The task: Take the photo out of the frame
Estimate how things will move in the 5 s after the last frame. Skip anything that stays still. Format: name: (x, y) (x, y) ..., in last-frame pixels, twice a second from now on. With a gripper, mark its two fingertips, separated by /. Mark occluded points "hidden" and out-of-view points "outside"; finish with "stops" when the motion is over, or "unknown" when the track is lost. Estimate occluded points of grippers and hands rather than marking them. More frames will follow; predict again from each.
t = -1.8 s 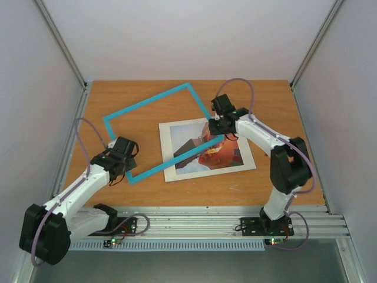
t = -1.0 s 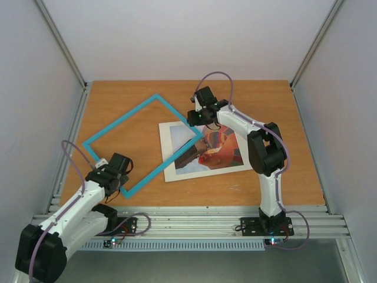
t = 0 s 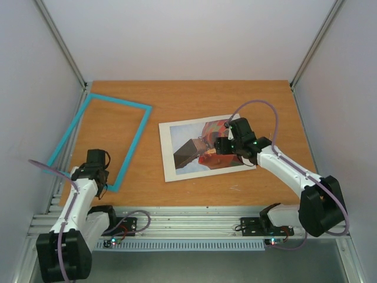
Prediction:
white mat board: (204, 146) (204, 146) (204, 146) (204, 146) (204, 146) (204, 146) (204, 146) (204, 146) (201, 146) (195, 143) (189, 140)
robot's left gripper: (95, 185)/(97, 181) (99, 183)/(100, 179) (104, 178)/(106, 171) (105, 176)/(109, 161) (116, 161)/(129, 147) (144, 167)/(161, 159) (156, 170)/(173, 163) (161, 171)/(178, 165) (162, 172)/(179, 166) (156, 169)/(177, 168) (172, 165)/(192, 172)
robot's right gripper: (215, 145)/(229, 138) (220, 146)/(235, 139) (222, 145)/(238, 138) (223, 144)/(240, 137) (228, 149)/(247, 143) (232, 157)/(253, 154) (240, 161)/(261, 163) (237, 158)/(256, 161) (234, 156)/(253, 159) (230, 154)/(246, 156) (224, 153)/(239, 155)

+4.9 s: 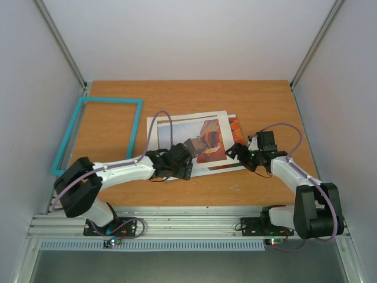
robot's left gripper: (169, 165)/(190, 171) (185, 160)/(204, 169) (191, 159)/(209, 170) (190, 154)/(208, 164) (191, 153)/(210, 162) (181, 156)/(200, 161) (175, 161)/(195, 165) stops
robot's right gripper: (225, 153)/(240, 155) (222, 152)/(235, 154) (221, 152)/(234, 154) (221, 152)/(233, 154) (227, 150)/(243, 152) (234, 159)/(253, 159) (233, 158)/(252, 158) (231, 158)/(249, 157) (231, 154)/(248, 155) (234, 157)/(251, 159) (234, 157)/(250, 160)

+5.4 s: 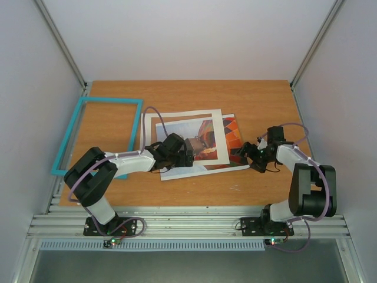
hot-air balloon photo: (200, 146) (200, 146) (200, 146) (200, 146) (200, 146) (200, 146) (200, 146) (203, 145) (222, 144) (243, 137) (246, 125)
robot's left gripper: (175, 159)/(194, 160) (176, 159)/(194, 159) (175, 161)/(193, 160) (174, 162)/(193, 161) (173, 163)/(192, 163) (173, 163)/(192, 163) (171, 165)/(190, 165) (167, 167)/(186, 166) (164, 169)/(182, 166) (162, 166)/(180, 164) (149, 163)/(169, 162)
robot's right gripper: (234, 155)/(249, 159) (233, 153)/(245, 158) (231, 150)/(242, 155) (232, 145)/(240, 150) (233, 141)/(240, 145) (233, 139)/(238, 142) (235, 142)/(237, 143) (239, 140)/(239, 140) (250, 133)/(250, 133) (260, 121)/(260, 121) (257, 112)/(257, 112)

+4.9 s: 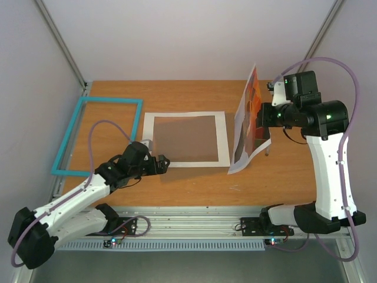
hot-air balloon photo: (248, 125) (231, 124) (210, 128) (191, 139) (186, 145) (183, 150) (183, 151) (182, 151) (182, 151) (182, 152) (186, 152)
robot's left gripper: (150, 163)/(169, 162) (142, 159)/(162, 158) (135, 157)/(156, 156) (130, 156)/(152, 155) (132, 158)/(154, 158) (134, 161)/(155, 158) (133, 157)/(153, 153) (135, 156)/(154, 153) (135, 157)/(155, 154) (135, 166)/(155, 161) (141, 173)/(161, 168)
robot's right gripper: (257, 112)/(257, 112) (248, 109)/(248, 109) (221, 122)/(221, 122) (202, 120)/(202, 120) (202, 115)/(202, 115) (203, 120)/(205, 117) (205, 122)/(215, 111) (213, 135)/(227, 123) (212, 154)/(227, 143) stops

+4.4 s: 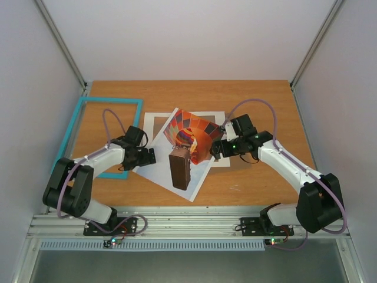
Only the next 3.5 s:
hot-air balloon photo: (182, 152) (185, 152) (188, 152) (191, 152) stops
robot's left gripper: (135, 164)/(155, 160) (140, 172)/(160, 167) (148, 178)/(168, 174) (155, 182)/(175, 179) (151, 181)/(171, 178) (122, 165)/(144, 160) (90, 164)/(114, 159) (90, 163)/(114, 158)
robot's right gripper: (211, 153)/(226, 142) (211, 154)/(226, 143) (213, 152)/(228, 141) (216, 151)/(233, 139) (226, 146)/(246, 137) (253, 144)/(279, 138) (267, 154)/(296, 150) (268, 155)/(296, 151)

